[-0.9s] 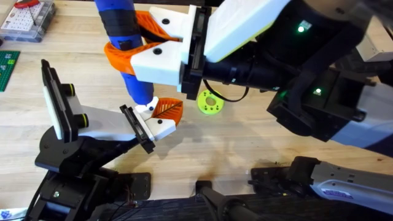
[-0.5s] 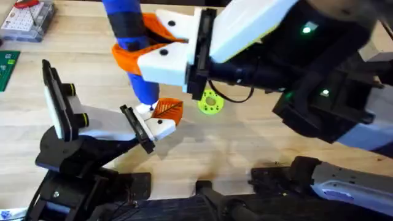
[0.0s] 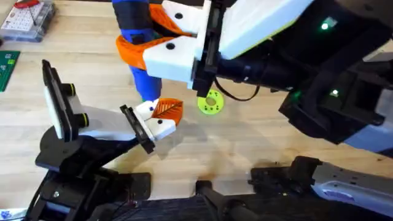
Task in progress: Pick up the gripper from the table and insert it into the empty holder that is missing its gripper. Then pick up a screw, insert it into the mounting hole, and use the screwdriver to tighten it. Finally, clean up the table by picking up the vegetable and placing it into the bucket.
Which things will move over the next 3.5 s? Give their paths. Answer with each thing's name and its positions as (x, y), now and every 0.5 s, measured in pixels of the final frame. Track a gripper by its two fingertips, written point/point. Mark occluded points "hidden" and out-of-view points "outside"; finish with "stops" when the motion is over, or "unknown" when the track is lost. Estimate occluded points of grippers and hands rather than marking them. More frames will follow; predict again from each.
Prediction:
right gripper: (117, 41)/(127, 27) (115, 41)/(125, 26) (115, 43)/(124, 29) (115, 44)/(124, 30) (117, 47)/(126, 34) (117, 49)/(126, 36) (116, 51)/(125, 37) (115, 52)/(124, 38)

